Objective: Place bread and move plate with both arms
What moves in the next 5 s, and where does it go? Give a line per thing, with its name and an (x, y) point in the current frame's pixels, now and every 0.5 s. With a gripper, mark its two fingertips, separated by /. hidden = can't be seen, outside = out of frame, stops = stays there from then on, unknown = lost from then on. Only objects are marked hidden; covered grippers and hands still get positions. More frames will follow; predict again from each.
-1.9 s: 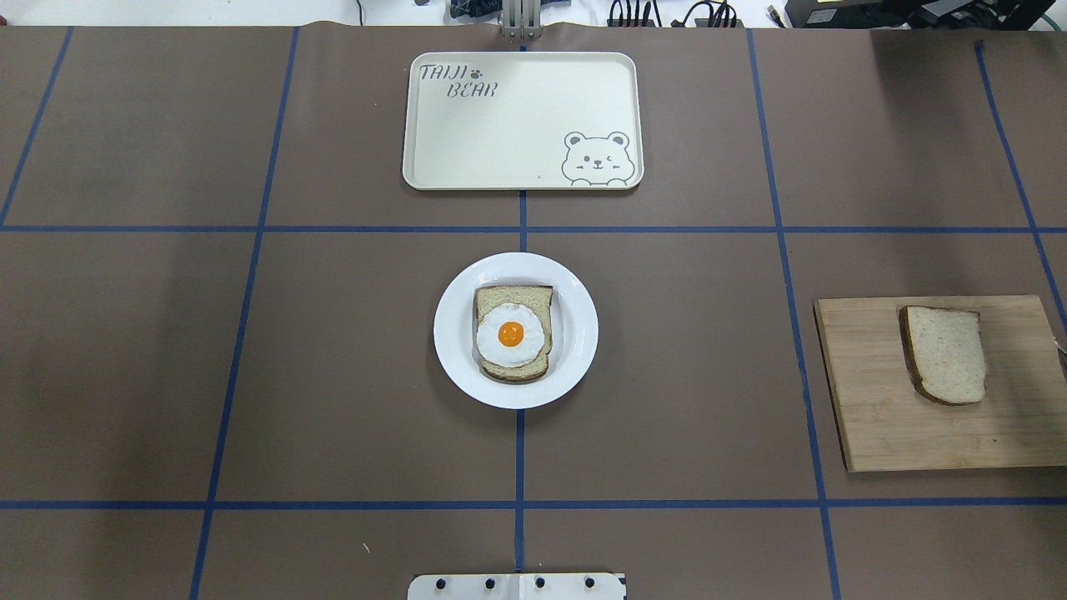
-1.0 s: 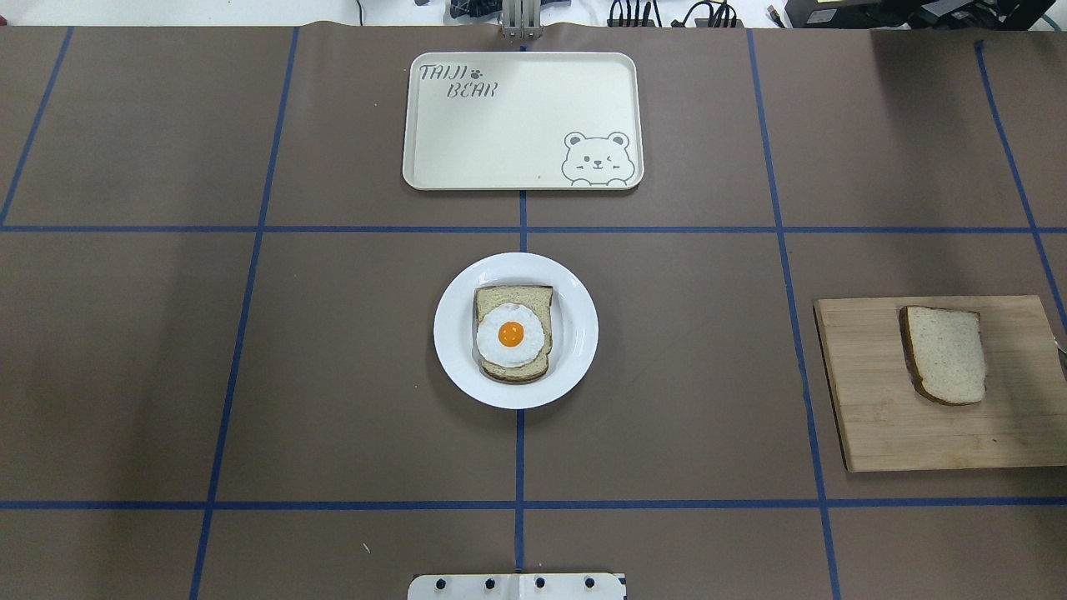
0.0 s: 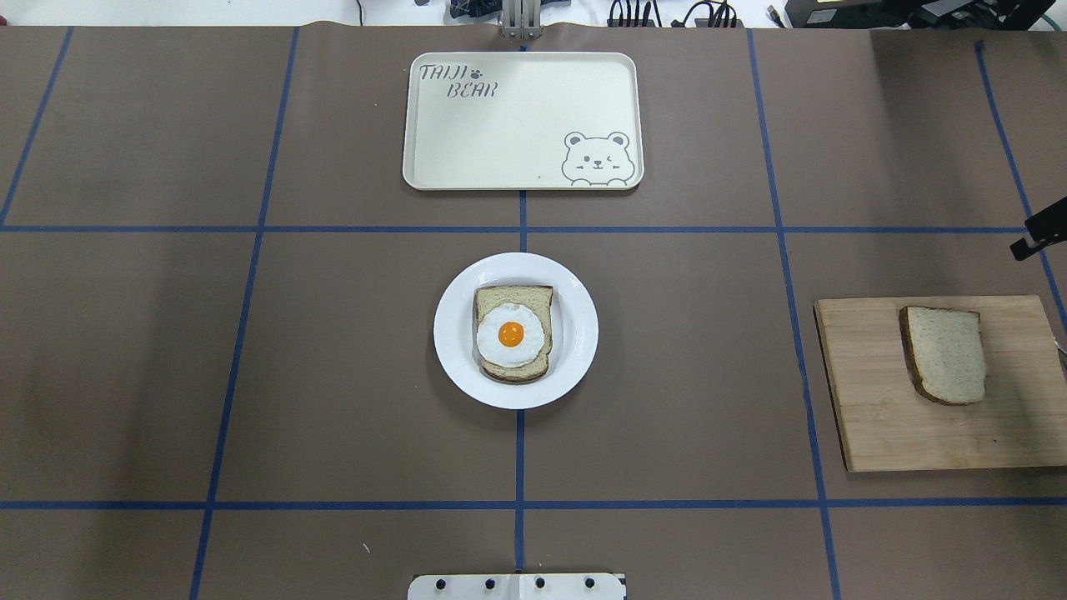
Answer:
plain bread slice: (944, 353) (944, 353) (944, 353) (944, 353) (944, 353) (942, 353) (940, 353) (934, 352) (912, 326) (822, 243) (718, 226)
robot's right gripper: (1018, 253)/outside (978, 307)/(1033, 310) (964, 333)/(1018, 336) (948, 336)/(996, 338) (947, 338)/(994, 341) (951, 341)/(993, 344) (960, 345)/(979, 347) (967, 344)/(971, 345) (954, 311)/(957, 312) (854, 222)/(855, 222) (663, 209)/(665, 209)

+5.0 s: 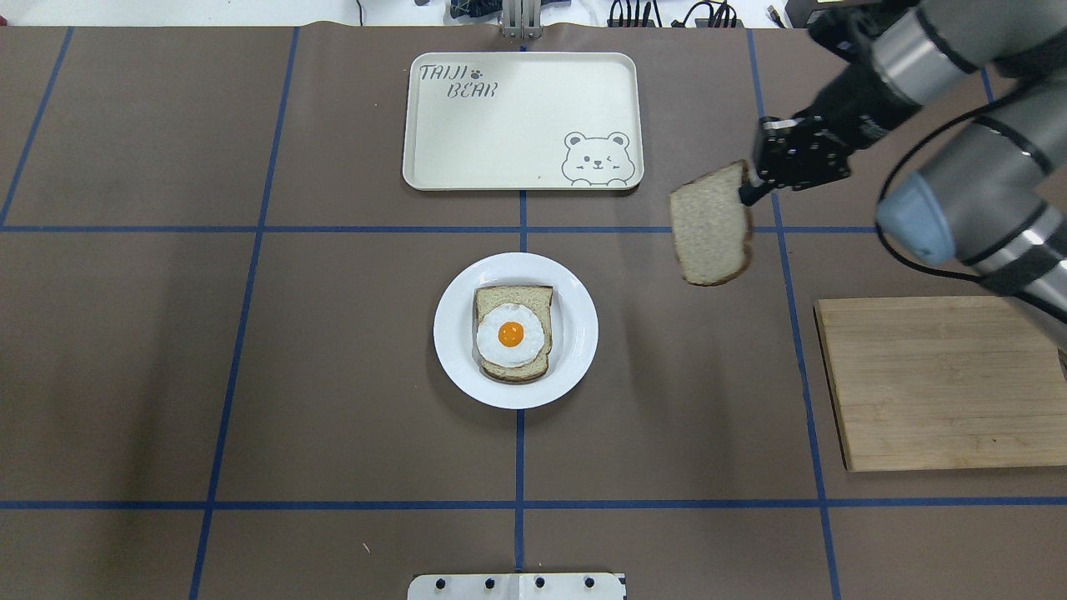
plain bread slice: (710, 225) (517, 276) (520, 271) stops
robot's left gripper: outside outside outside outside outside outside outside outside/(28, 171) (185, 204)/(236, 174) (351, 270)/(400, 240) (404, 304)/(447, 280)
robot's right gripper: (650, 212)/(651, 213) (512, 270)/(514, 270) (486, 302)/(488, 302) (501, 279)/(503, 280) (579, 213)/(585, 216) (698, 153)/(734, 171) (736, 157)/(782, 175) (866, 141)/(926, 153) (963, 161)/(1025, 166) (980, 178)/(1043, 183) (981, 183)/(1043, 187)

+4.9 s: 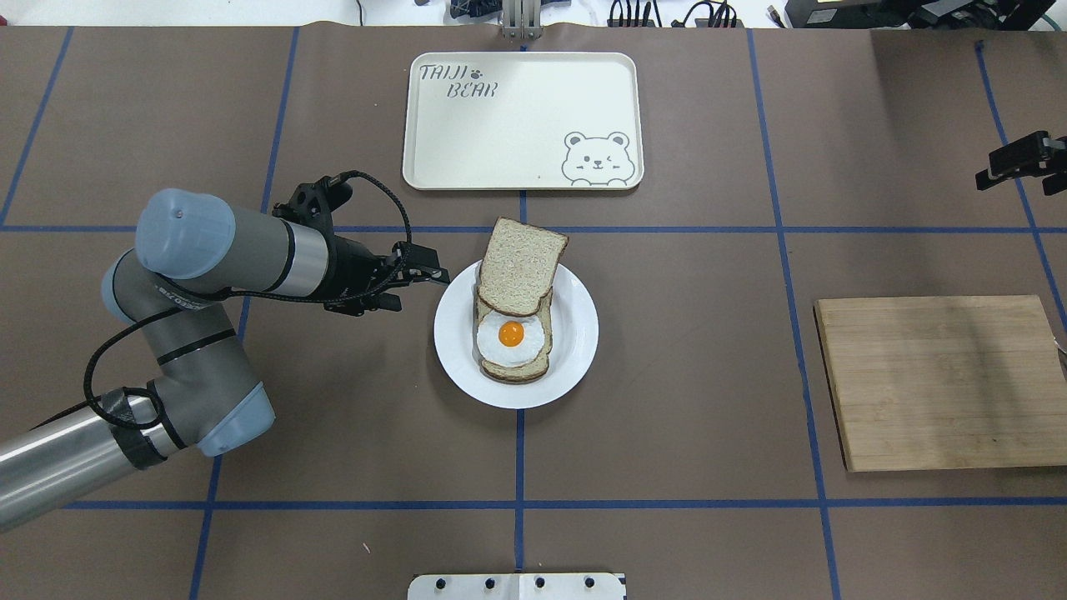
plain bread slice: (520, 267) (520, 267) (520, 267) (520, 267) (520, 267) (524, 262) (534, 248) (543, 235) (535, 168) (519, 102) (524, 74)
round white plate: (515, 330) (515, 330) (515, 330) (515, 330) (515, 330) (517, 323) (521, 306) (525, 288) (522, 221) (516, 151) (527, 121)
bread slice with fried egg: (514, 333) (514, 333) (514, 333) (514, 333) (514, 333) (515, 327) (519, 309) (524, 291) (520, 224) (515, 155) (526, 125)
robot's left gripper: (399, 302)/(445, 277) (412, 297)/(446, 273) (416, 314)/(446, 295) (430, 336)/(455, 320) (446, 355)/(467, 344) (461, 363)/(472, 357) (465, 358)/(467, 356) (469, 329)/(470, 327) (476, 268)/(477, 266) (478, 190)/(479, 187) (496, 165)/(497, 163)

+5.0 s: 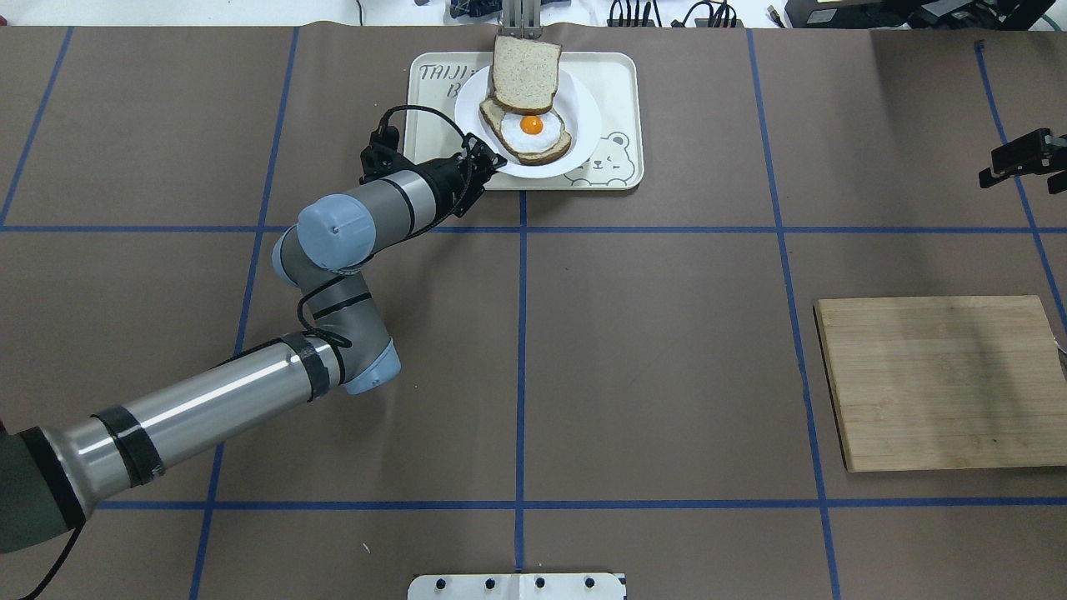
plain bread slice: (525, 73) (545, 61) (547, 73) stops
round white plate: (528, 120) (552, 106) (559, 112) stops
bread slice with fried egg: (527, 123) (552, 109) (558, 112) (558, 118) stops
robot's left gripper: (498, 164)/(499, 161) (529, 147)/(530, 145) (536, 155)/(542, 138) (472, 209)/(487, 156) (350, 258)/(360, 204) (204, 233)/(231, 206) (29, 218)/(86, 226) outside outside outside outside
robot's right gripper: (985, 180)/(1049, 185) (983, 182)/(1047, 187) (977, 184)/(1041, 190) (974, 183)/(1037, 188) (968, 182)/(1031, 186) (969, 177)/(1033, 181) (973, 170)/(1038, 172) (993, 163)/(1059, 162) (1046, 186)/outside outside outside

